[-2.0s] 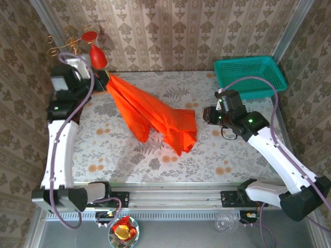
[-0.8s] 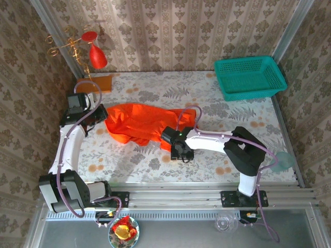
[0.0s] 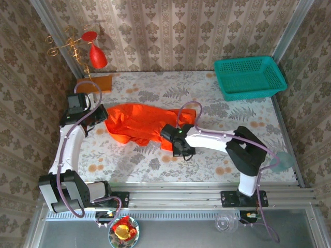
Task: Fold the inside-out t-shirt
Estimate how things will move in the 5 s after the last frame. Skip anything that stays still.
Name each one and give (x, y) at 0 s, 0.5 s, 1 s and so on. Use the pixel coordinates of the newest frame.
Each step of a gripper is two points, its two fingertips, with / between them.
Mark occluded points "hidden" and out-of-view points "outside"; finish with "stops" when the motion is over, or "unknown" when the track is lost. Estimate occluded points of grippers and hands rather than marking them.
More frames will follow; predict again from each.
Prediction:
orange t-shirt: (151, 126) (177, 110) (178, 98) (190, 89) (189, 89) (183, 90) (180, 96) (175, 108) (176, 114) stops
robot's left gripper: (105, 113)/(106, 113) (107, 111)/(107, 111) (122, 93)/(122, 93) (105, 59)/(105, 59) (108, 61)/(108, 61) (92, 54)/(92, 54) (87, 46)/(87, 46) (112, 68)/(114, 67) (121, 74)/(126, 72) (134, 124)/(139, 123) (139, 137)/(148, 136)
robot's right gripper: (184, 152)/(185, 152) (215, 88)/(215, 88) (255, 47)/(256, 47) (254, 55)/(254, 56) (263, 54)/(263, 54) (271, 58)/(271, 58) (276, 40)/(277, 40) (220, 45)/(224, 47) (208, 72)/(217, 76) (198, 114)/(206, 117) (192, 151)/(201, 152)

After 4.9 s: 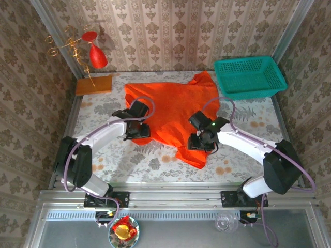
orange t-shirt: (176, 114) (175, 115) (175, 115) (175, 115) (175, 115) (175, 115) (175, 115) (175, 115) (175, 115) (172, 106) (173, 94)
robot's left gripper: (138, 136)/(146, 135) (137, 138)/(146, 137) (135, 137)/(139, 136) (132, 138)/(141, 136) (132, 135)/(140, 134) (134, 134)/(137, 134) (135, 137)/(137, 137) (136, 137)/(137, 136) (136, 136)/(137, 136) (135, 117)/(136, 117) (107, 87)/(108, 87)
robot's right gripper: (192, 147)/(201, 148) (193, 150)/(202, 151) (194, 150)/(203, 151) (194, 152)/(204, 153) (196, 152)/(205, 154) (197, 153)/(206, 154) (198, 158)/(207, 159) (197, 164)/(204, 166) (200, 168)/(201, 168) (208, 119)/(208, 119) (251, 73)/(251, 73)

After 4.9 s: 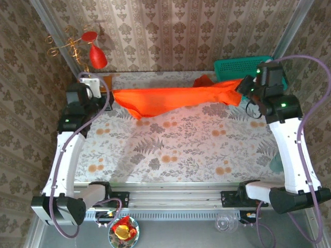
orange t-shirt: (173, 97) (171, 82) (175, 81) (181, 82) (183, 94) (172, 75) (169, 48) (167, 66) (167, 85) (167, 104) (168, 119)
robot's left gripper: (112, 94)/(112, 94) (82, 45)/(82, 45) (88, 49)/(89, 49) (74, 46)/(75, 46) (65, 56)/(65, 56) (91, 48)/(92, 48) (88, 16)/(89, 16) (106, 81)/(107, 81) (115, 130)/(115, 130) (107, 138)/(109, 136) (107, 136)/(112, 132)
robot's right gripper: (244, 83)/(244, 83) (260, 48)/(261, 48) (296, 24)/(296, 25) (282, 42)/(282, 42) (315, 45)/(315, 45) (252, 35)/(253, 36) outside (219, 84)/(219, 84) (213, 129)/(213, 129) (214, 148)/(216, 149) (201, 150)/(209, 152)

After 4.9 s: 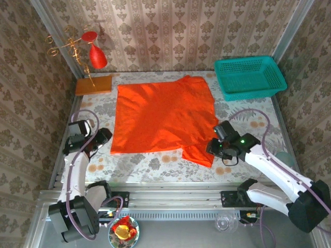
orange t-shirt: (168, 119) (168, 122) (168, 125) (167, 126) (164, 130) stops
robot's left gripper: (104, 138)/(110, 133) (123, 140)/(128, 136) (122, 140)/(127, 137) (125, 144)/(130, 141) (117, 154)/(123, 150) (118, 144)/(124, 140) (116, 119)/(121, 116) (118, 100)/(121, 98) (117, 101)/(119, 100) (122, 101)/(125, 99) (123, 106)/(127, 104)
robot's right gripper: (209, 149)/(216, 152) (178, 155)/(189, 155) (177, 168)/(190, 166) (190, 148)/(204, 151) (201, 150)/(214, 153) (190, 167)/(201, 168) (188, 153)/(200, 155) (197, 101)/(207, 103) (194, 83)/(201, 84) (197, 86)/(197, 86) (193, 83)/(200, 83)

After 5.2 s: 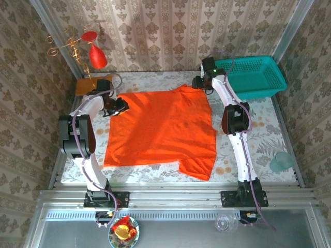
orange t-shirt: (163, 130) (161, 133) (159, 136) (158, 137) stops
robot's left gripper: (124, 111)/(128, 109) (125, 114)/(128, 112) (122, 115)/(126, 113) (123, 123)/(127, 121) (132, 122)/(137, 120) (143, 113)/(148, 111) (137, 111)/(142, 109) (139, 118)/(144, 117) (145, 124)/(148, 122) (144, 112)/(144, 112) (135, 117)/(140, 115)
robot's right gripper: (195, 86)/(203, 87) (198, 90)/(199, 90) (180, 89)/(181, 89) (171, 120)/(178, 119) (173, 118)/(181, 119) (174, 121)/(174, 121) (148, 139)/(151, 139) (160, 131)/(168, 130) (173, 138)/(178, 137) (160, 137)/(167, 134) (145, 139)/(150, 131)

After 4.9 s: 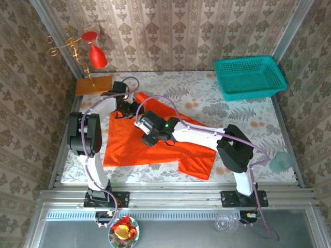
orange t-shirt: (156, 137) (155, 137) (155, 137) (156, 136) (161, 131) (165, 127) (165, 127) (166, 127) (169, 127) stops
robot's left gripper: (139, 115)/(144, 113) (122, 126)/(125, 124) (121, 141)/(125, 138) (121, 149)/(124, 146) (119, 149)/(123, 146) (116, 145)/(120, 142) (118, 141)/(122, 139) (121, 136)/(125, 133) (121, 137)/(126, 135) (119, 152)/(123, 149) (111, 166)/(115, 163)
robot's right gripper: (146, 139)/(152, 132) (141, 139)/(143, 131) (143, 140)/(145, 134) (145, 130)/(145, 129) (174, 83)/(174, 82) (195, 69)/(205, 62) (186, 92)/(197, 93) (190, 129)/(201, 135) (206, 131)/(217, 138) (209, 131)/(221, 137) (212, 142)/(224, 148)

